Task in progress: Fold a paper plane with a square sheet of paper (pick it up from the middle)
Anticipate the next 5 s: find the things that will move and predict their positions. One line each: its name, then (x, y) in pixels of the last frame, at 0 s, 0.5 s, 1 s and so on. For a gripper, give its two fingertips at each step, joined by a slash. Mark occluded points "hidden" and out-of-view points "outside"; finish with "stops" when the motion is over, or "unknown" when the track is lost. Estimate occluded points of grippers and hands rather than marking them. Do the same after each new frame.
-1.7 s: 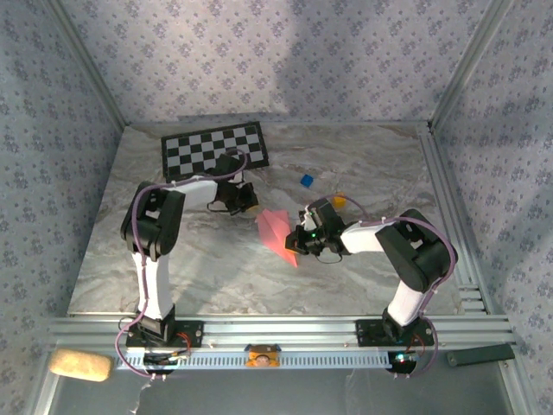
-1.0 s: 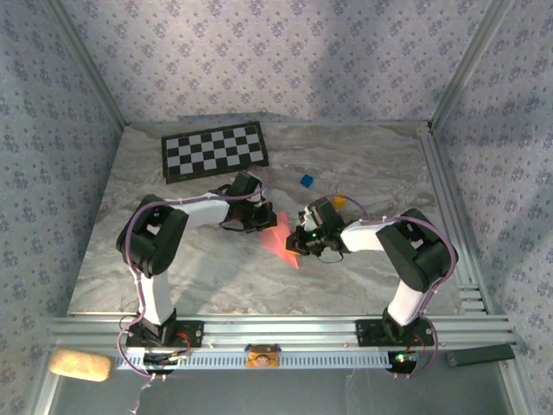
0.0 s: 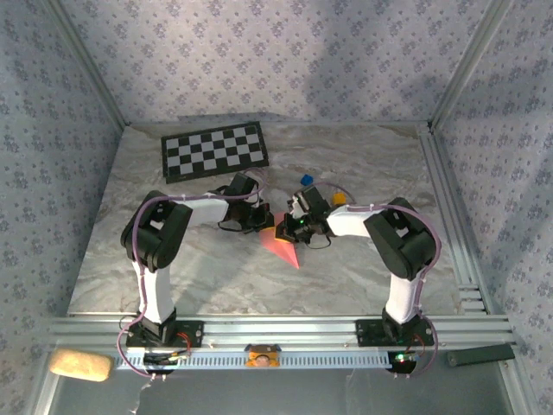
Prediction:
robot's left gripper: (273, 226)/(273, 226) (273, 228)/(273, 228) (273, 228)/(273, 228) (273, 228)/(273, 228) (274, 227)/(274, 227) (273, 227)/(273, 227) (270, 221)/(270, 221) (280, 232)/(280, 232) (278, 235)/(278, 235) (272, 227)/(272, 227) (263, 215)/(263, 215)
robot's right gripper: (276, 237)/(276, 237) (279, 245)/(280, 245) (290, 261)/(291, 261) (298, 271)/(299, 271) (295, 250)/(296, 250) (287, 248)/(287, 248) stops

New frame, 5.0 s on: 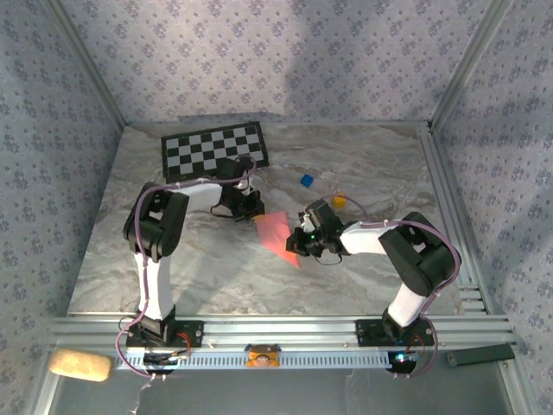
robot's left gripper: (263, 215)/(263, 215) (256, 203)/(257, 203) (281, 232)/(281, 232) (275, 230)/(275, 230) (261, 214)/(261, 214) (269, 209)/(269, 209) (280, 232)/(280, 232) stops
robot's right gripper: (287, 250)/(287, 250) (287, 250)/(287, 250) (287, 250)/(287, 250) (287, 250)/(287, 250) (287, 250)/(287, 250) (287, 249)/(287, 249) (287, 250)/(287, 250) (294, 260)/(294, 261) (297, 266)/(298, 267) stops

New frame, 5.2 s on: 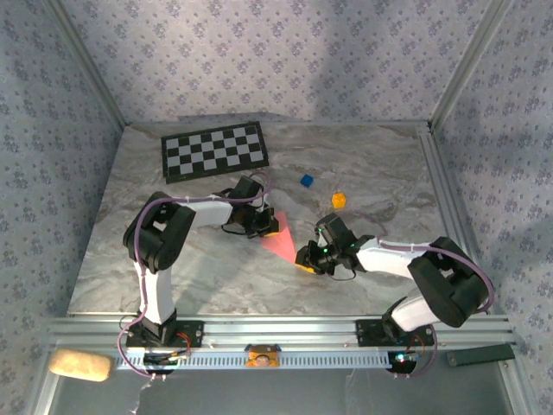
pink folded paper: (277, 236) (277, 236) (277, 236) (277, 236) (277, 236) (276, 237) (276, 237) (277, 237) (277, 237) (281, 234) (297, 220)
robot's left gripper: (278, 232)/(278, 232) (277, 231)/(277, 231) (277, 232)/(277, 232) (278, 232)/(278, 232) (278, 233)/(278, 233) (276, 233)/(276, 233) (277, 233)/(277, 233) (277, 232)/(277, 232) (277, 233)/(277, 233) (277, 233)/(278, 232) (272, 209)/(279, 206)
robot's right gripper: (297, 263)/(302, 266) (298, 262)/(303, 266) (298, 263)/(303, 266) (297, 262)/(301, 265) (296, 261)/(301, 264) (297, 264)/(302, 268) (296, 262)/(301, 266) (294, 258)/(299, 262) (295, 256)/(299, 259) (297, 257)/(297, 257) (301, 241)/(301, 241)

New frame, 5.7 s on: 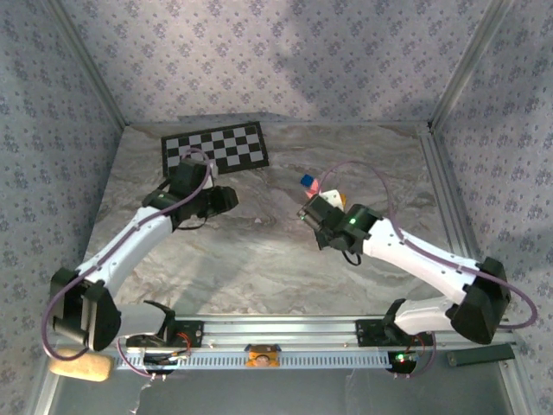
pink folded paper: (319, 201) (292, 223) (278, 234) (274, 236) stops
robot's left gripper: (226, 204)/(235, 200) (196, 204)/(211, 197) (188, 210)/(205, 200) (205, 211)/(217, 203) (211, 209)/(220, 202) (231, 212)/(236, 208) (260, 220)/(262, 219) (267, 217)/(268, 217) (268, 224)/(268, 224) (267, 231)/(267, 231) (267, 231)/(267, 231)
robot's right gripper: (333, 229)/(334, 228) (300, 246)/(300, 245) (268, 259)/(274, 254) (285, 241)/(288, 242) (274, 246)/(275, 246) (272, 246)/(273, 246) (268, 245)/(269, 246) (289, 231)/(292, 234) (291, 233)/(295, 236) (291, 238)/(297, 242) (290, 229)/(296, 233)

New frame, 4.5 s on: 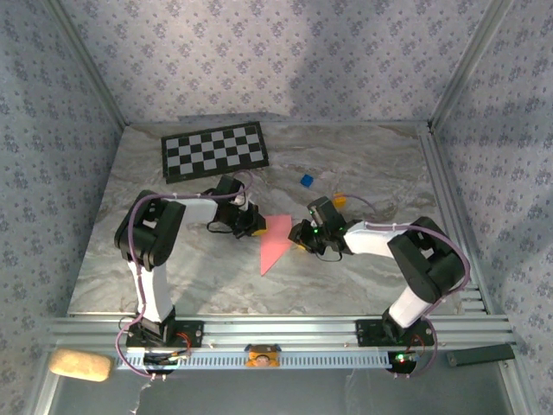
pink folded paper: (274, 239) (274, 240) (274, 240) (273, 240) (273, 240) (273, 240) (273, 241) (272, 241) (272, 241) (281, 232) (284, 231)
robot's left gripper: (267, 231)/(267, 231) (267, 231)/(267, 231) (267, 231)/(267, 231) (267, 232)/(267, 232) (267, 231)/(267, 231) (267, 231)/(267, 231) (267, 231)/(267, 231) (266, 232)/(266, 232) (266, 233)/(267, 232) (257, 214)/(265, 212) (268, 242)/(278, 248)
robot's right gripper: (291, 238)/(297, 242) (290, 229)/(296, 233) (289, 229)/(294, 233) (286, 230)/(291, 233) (285, 232)/(291, 235) (285, 231)/(290, 235) (283, 230)/(287, 233) (283, 230)/(286, 232) (284, 232)/(284, 233) (293, 225)/(293, 226) (296, 228)/(296, 228)

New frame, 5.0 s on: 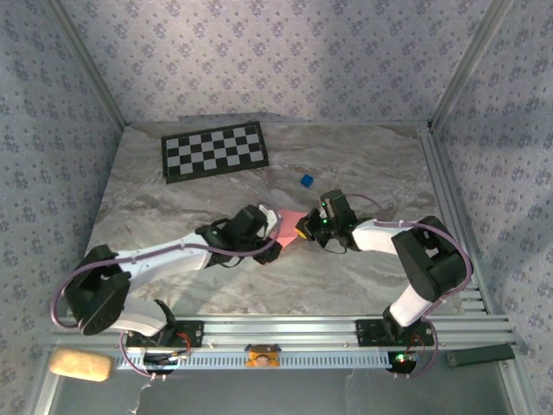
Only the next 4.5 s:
robot's right gripper: (296, 228)/(296, 228) (296, 228)/(296, 228) (296, 228)/(296, 228) (295, 227)/(295, 227) (295, 227)/(295, 227) (295, 227)/(295, 227) (295, 227)/(295, 227) (295, 227)/(295, 227) (297, 222)/(303, 229) (309, 222)/(315, 228)

